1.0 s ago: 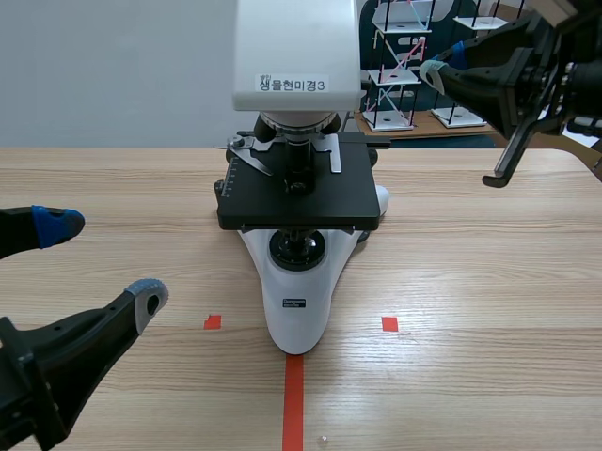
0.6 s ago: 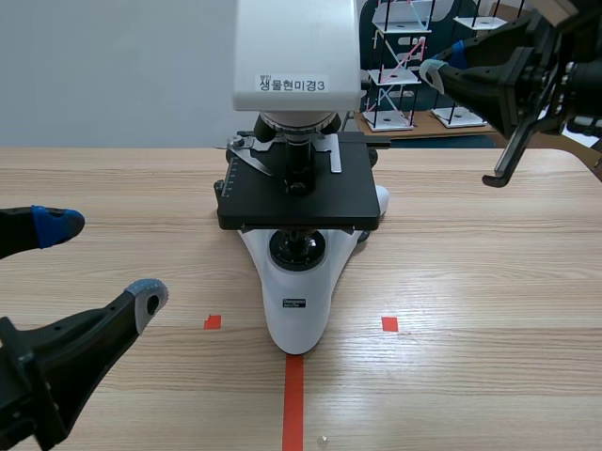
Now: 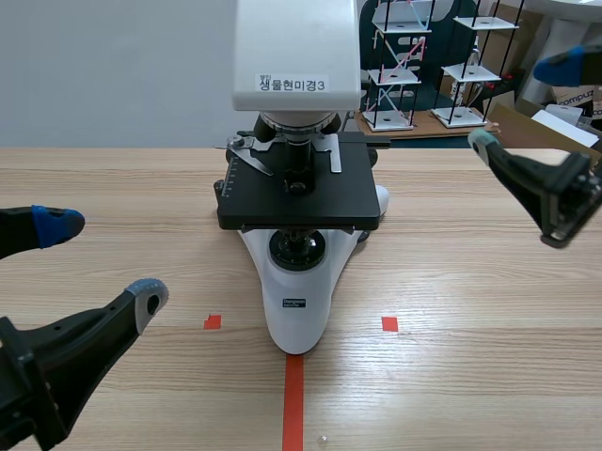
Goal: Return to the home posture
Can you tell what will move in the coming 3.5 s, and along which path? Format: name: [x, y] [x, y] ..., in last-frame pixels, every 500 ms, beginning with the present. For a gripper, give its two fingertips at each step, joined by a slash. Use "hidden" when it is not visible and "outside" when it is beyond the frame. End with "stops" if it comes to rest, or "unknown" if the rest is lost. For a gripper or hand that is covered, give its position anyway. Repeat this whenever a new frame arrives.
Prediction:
robot's right gripper: [477, 133]/[541, 65] [537, 299]/outside [520, 306]/outside stops

